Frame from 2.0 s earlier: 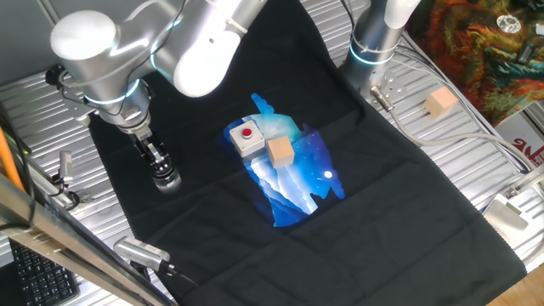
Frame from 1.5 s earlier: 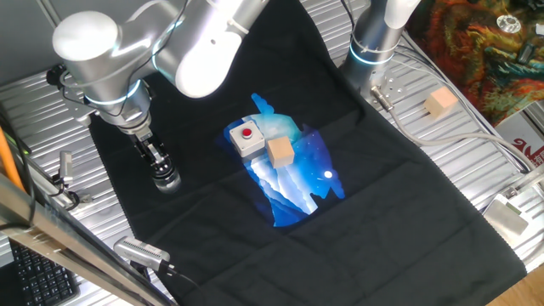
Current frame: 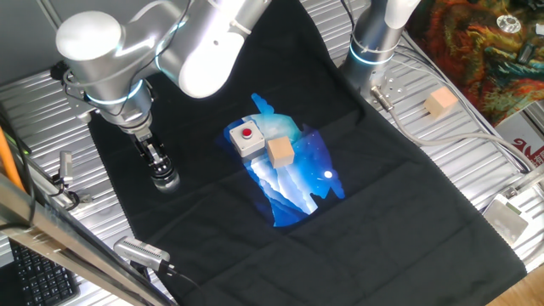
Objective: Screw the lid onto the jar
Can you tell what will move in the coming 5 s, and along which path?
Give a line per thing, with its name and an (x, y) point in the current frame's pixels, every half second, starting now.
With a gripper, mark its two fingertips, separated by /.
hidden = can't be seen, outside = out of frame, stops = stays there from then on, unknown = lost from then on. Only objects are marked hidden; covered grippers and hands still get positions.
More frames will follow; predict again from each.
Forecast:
gripper: (160, 166)/(157, 160) (160, 165)/(157, 158) (160, 164)/(157, 157) (159, 162)/(157, 156) (159, 162)/(157, 155) (159, 163)/(157, 156) (159, 163)/(156, 156) (158, 163)/(156, 156) (159, 164)/(156, 156) (161, 168)/(154, 151) (161, 171)/(149, 148)

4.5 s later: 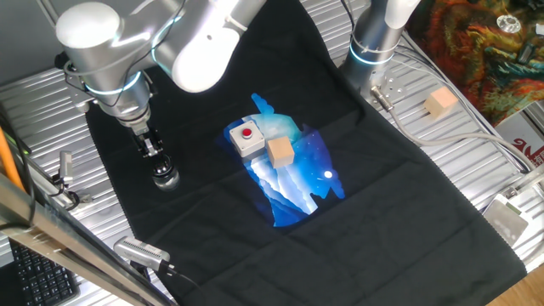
gripper: (161, 168)/(154, 151) (161, 171)/(149, 148) (166, 170)/(147, 151) (171, 169)/(143, 159) (173, 166)/(142, 165) (170, 164)/(146, 169) (169, 163)/(146, 172) (168, 163)/(148, 175) (168, 162)/(148, 176) (168, 158)/(149, 172) (172, 155)/(152, 168)

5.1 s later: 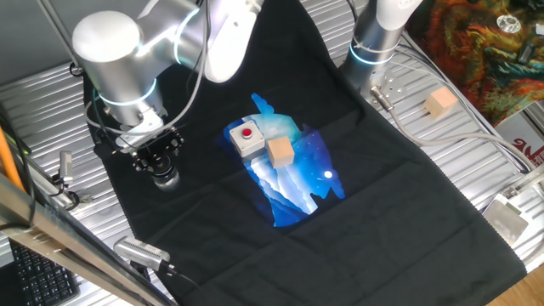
gripper: (172, 155)/(152, 168) (171, 156)/(151, 169) (168, 157)/(148, 170) (168, 154)/(148, 167) (165, 158)/(151, 166) stops

